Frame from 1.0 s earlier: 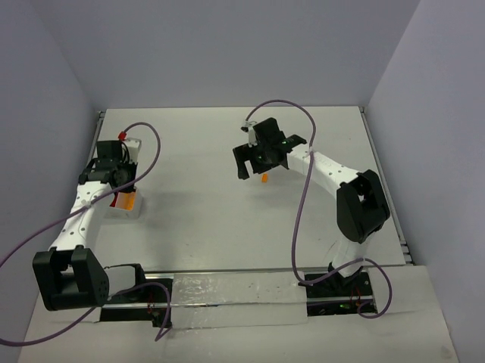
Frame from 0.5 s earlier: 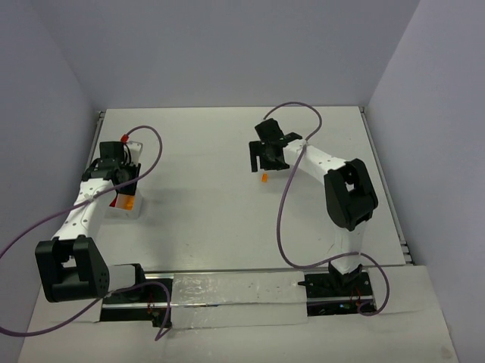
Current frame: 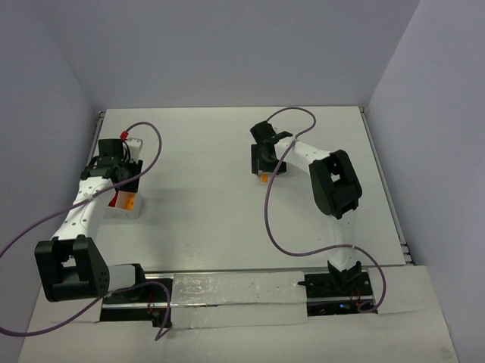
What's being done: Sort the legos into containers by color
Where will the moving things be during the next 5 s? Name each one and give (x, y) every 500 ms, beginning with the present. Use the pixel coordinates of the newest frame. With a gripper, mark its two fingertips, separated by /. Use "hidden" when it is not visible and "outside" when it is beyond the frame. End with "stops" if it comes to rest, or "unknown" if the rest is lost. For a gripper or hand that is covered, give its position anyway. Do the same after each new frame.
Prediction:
small orange lego brick: (264, 178) (266, 180) (262, 181) (236, 158) (228, 160) hidden hidden (226, 157) (178, 174) (144, 186) (139, 190)
robot's left gripper: (123, 185)/(135, 187) (122, 177)/(136, 179) (141, 167)/(163, 170) (197, 157)/(212, 162) (215, 154)/(228, 159) (219, 157)/(231, 160) (223, 161)/(228, 163) (224, 162)/(226, 163) (180, 176)/(181, 177) (133, 192)/(135, 193) (125, 195)/(128, 195)
robot's right gripper: (259, 174)/(277, 173) (263, 175)/(273, 175) (259, 177)/(262, 177) (233, 150)/(235, 151) (227, 156)/(229, 159) (225, 157)/(227, 160) (225, 155)/(226, 158) (221, 148)/(230, 167) (226, 137)/(241, 148) (238, 147)/(258, 147) (241, 149)/(260, 148)

